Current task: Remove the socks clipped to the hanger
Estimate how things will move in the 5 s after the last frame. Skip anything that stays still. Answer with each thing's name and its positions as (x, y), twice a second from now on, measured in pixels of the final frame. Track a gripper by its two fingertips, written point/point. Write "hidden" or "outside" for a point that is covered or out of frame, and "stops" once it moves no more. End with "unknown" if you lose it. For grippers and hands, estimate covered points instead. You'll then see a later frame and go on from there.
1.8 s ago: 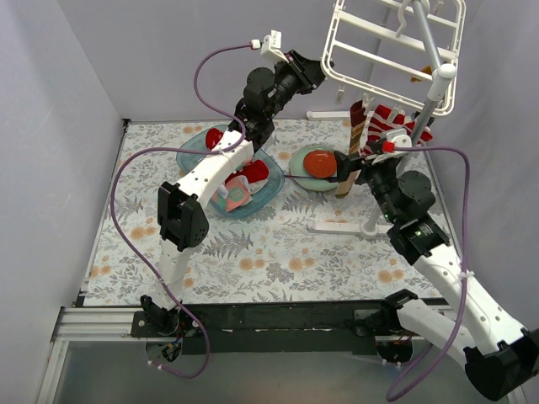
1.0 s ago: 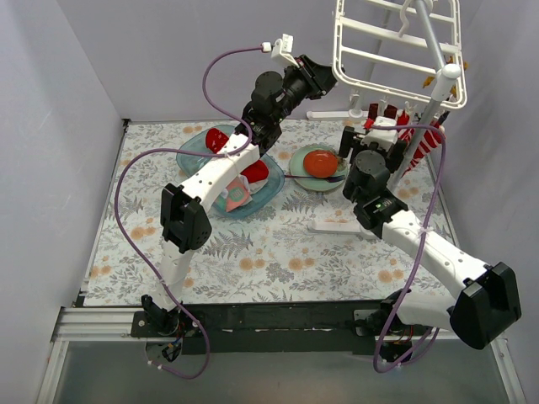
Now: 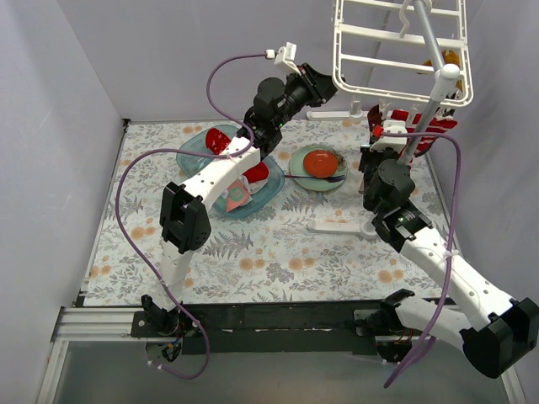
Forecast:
brown patterned sock: (370, 147) (358, 145) (379, 143) (372, 149) (361, 158) (355, 170) (347, 160) (340, 150) (335, 148) (331, 145) (332, 152)
red and white striped sock: (403, 135) (400, 143) (408, 143) (404, 141) (405, 141) (406, 139) (391, 143) (389, 142) (388, 150) stops
red and white striped sock: (431, 133) (424, 146) (434, 139) (432, 141) (432, 142) (430, 138) (428, 138) (423, 139) (418, 142) (406, 147) (414, 144)
white clip hanger: (402, 44) (396, 44) (394, 44) (394, 44) (394, 44) (391, 45) (392, 47) (394, 49) (394, 47) (397, 47) (399, 48)
robot's left gripper: (341, 80)/(344, 79) (343, 77)/(346, 76) (349, 78)/(352, 77) (349, 78)/(352, 77) (349, 77)/(352, 76) (346, 90)/(354, 89) (333, 101)/(348, 100) (311, 128)/(326, 128) (322, 154)/(340, 158) (325, 152)/(352, 154) (334, 153)/(336, 154)
robot's right gripper: (375, 138)/(375, 138) (352, 148)/(379, 150) (366, 133)/(394, 142) (386, 128)/(404, 136) (387, 123)/(387, 123) (357, 139)/(357, 139) (349, 130)/(349, 130) (336, 124)/(336, 124) (327, 122)/(327, 122) (325, 120)/(325, 120) (327, 127)/(327, 127)

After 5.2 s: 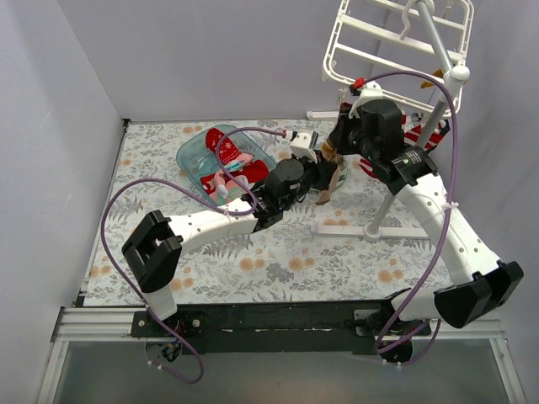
brown patterned sock: (333, 157) (344, 168) (346, 168) (346, 167) (345, 167) (345, 167) (344, 167) (343, 168) (341, 168) (325, 169) (285, 166)
red and white striped sock: (387, 147) (407, 142) (394, 146) (400, 147) (390, 150) (392, 147) (397, 142) (404, 136) (397, 140) (388, 146) (401, 138)
red and white striped sock: (419, 141) (434, 141) (430, 141) (430, 143) (418, 146) (421, 143) (426, 141) (430, 141) (428, 141) (424, 143) (429, 141)
robot's left gripper: (335, 164)/(337, 164) (343, 172)/(345, 172) (346, 171)/(348, 172) (346, 171)/(347, 172) (343, 169)/(345, 169) (343, 169)/(345, 170) (346, 169)/(348, 170) (345, 170)/(346, 171) (343, 169)/(345, 169) (329, 171)/(331, 172) (265, 137)/(267, 136)
robot's right gripper: (330, 135)/(333, 135) (334, 145)/(362, 142) (358, 116)/(390, 120) (363, 102)/(390, 107) (366, 114)/(387, 119) (363, 108)/(382, 114) (362, 101)/(381, 107) (365, 102)/(383, 108) (373, 101)/(378, 103) stops

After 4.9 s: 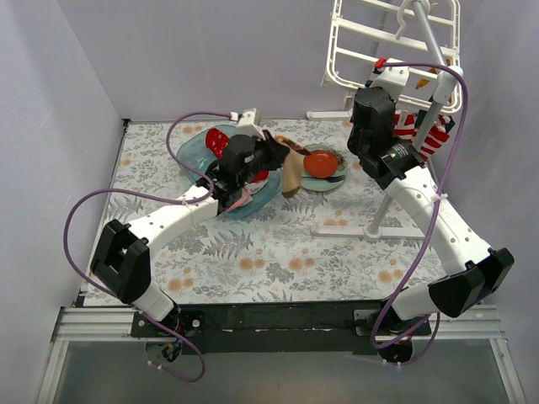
brown patterned sock: (292, 164) (266, 169) (239, 175) (232, 176) stops
red and white striped sock: (403, 137) (395, 141) (387, 146) (392, 142) (387, 145) (375, 154) (371, 158) (372, 158) (366, 158) (344, 154) (336, 150)
red and white striped sock: (430, 141) (427, 141) (424, 141) (425, 140) (414, 145) (400, 152) (394, 157) (394, 157) (392, 158) (388, 162) (387, 167)
white clip hanger: (395, 48) (394, 48) (393, 48) (393, 48) (391, 49) (389, 51) (390, 52) (389, 52) (388, 54) stops
robot's left gripper: (287, 148)/(289, 148) (232, 152)/(234, 151) (219, 169)/(232, 160) (210, 145)/(229, 134) (284, 155)/(302, 157) (325, 149)/(340, 157) (350, 150)/(363, 159) (359, 153)/(370, 163) (362, 163)/(363, 165) (335, 161)/(335, 161) (330, 149)/(329, 149)
robot's right gripper: (370, 101)/(376, 102) (368, 101)/(373, 102) (366, 100)/(371, 101) (366, 101)/(371, 102) (360, 101)/(366, 102) (350, 102)/(355, 103) (346, 102)/(351, 102) (345, 103)/(350, 104) (344, 103)/(349, 103) (346, 104)/(351, 105) (341, 100)/(351, 100)

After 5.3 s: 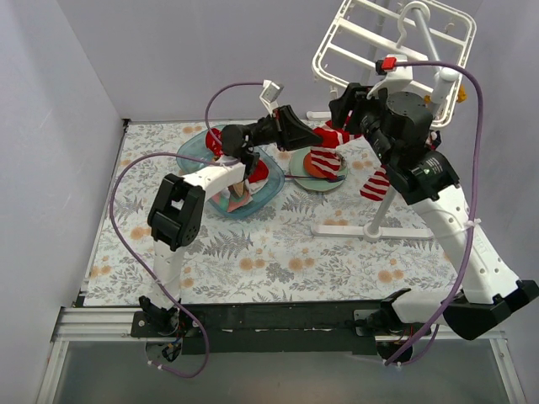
red and white striped sock: (331, 146) (325, 127) (321, 117) (321, 116) (321, 116) (321, 116) (321, 116) (321, 116) (320, 114) (316, 117) (304, 119)
red and white striped sock: (385, 173) (378, 168) (382, 157) (384, 153) (384, 155) (385, 159) (386, 160) (384, 160) (380, 161) (375, 163) (375, 164)
robot's left gripper: (324, 139)/(323, 139) (314, 121)/(313, 122) (306, 113)/(306, 114) (306, 113)/(306, 114) (306, 112)/(306, 113) (306, 112)/(306, 113) (306, 112)/(306, 113) (306, 113)/(306, 113) (305, 112)/(305, 113) (302, 116)/(302, 116) (287, 119)/(286, 119)
robot's right gripper: (331, 102)/(353, 101) (331, 113)/(357, 110) (332, 141)/(351, 147) (349, 122)/(366, 132) (349, 111)/(365, 123) (357, 98)/(368, 112) (360, 97)/(368, 109) (361, 97)/(365, 103) (362, 100)/(362, 101) stops

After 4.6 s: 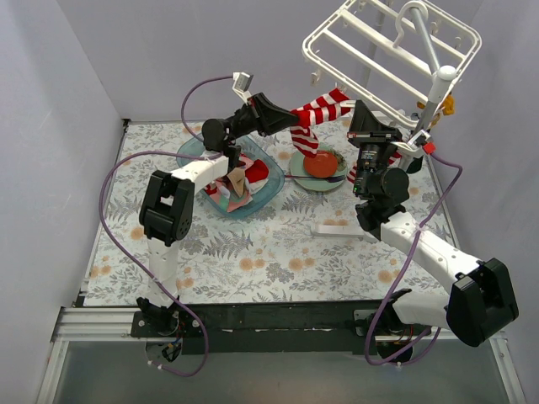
red and white striped sock: (315, 117) (302, 119) (286, 124) (270, 128) (251, 136) (238, 161) (235, 170) stops
red and white striped sock: (375, 163) (375, 164) (378, 163) (381, 163) (377, 164) (379, 164) (374, 165) (379, 161) (371, 163) (363, 166) (359, 167)
robot's left gripper: (300, 117)/(300, 117) (285, 119)/(285, 119) (276, 115)/(276, 115) (257, 111)/(257, 111) (249, 120)/(249, 120) (234, 153)/(235, 152) (218, 170)/(231, 153) (207, 150)/(224, 135) (283, 146)/(298, 153) (335, 162)/(343, 175) (346, 164)/(355, 178)

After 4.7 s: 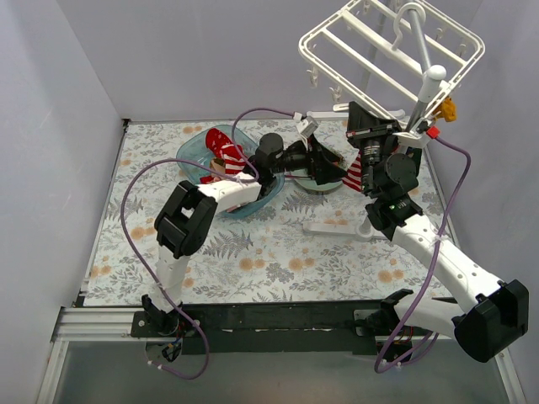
red and white striped sock: (360, 167) (358, 167) (356, 167) (349, 169) (345, 169) (339, 166) (332, 161) (330, 143) (331, 132) (326, 125) (320, 124)
robot's left gripper: (340, 160)/(348, 174) (352, 167)/(360, 181) (355, 177)/(356, 178) (344, 174)/(345, 175) (339, 178)/(340, 179) (333, 173)/(334, 174) (324, 162)/(325, 163) (313, 138)/(314, 138) (308, 121)/(310, 121) (302, 115)/(303, 115) (297, 115)/(298, 115)
robot's right gripper: (353, 103)/(353, 103) (353, 103)/(353, 103) (352, 101)/(352, 101) (349, 101)/(349, 101) (349, 103)/(349, 103) (345, 109)/(348, 116) (334, 113)/(349, 124) (323, 133)/(345, 137) (327, 142)/(351, 144) (333, 158)/(359, 160) (335, 156)/(361, 157)

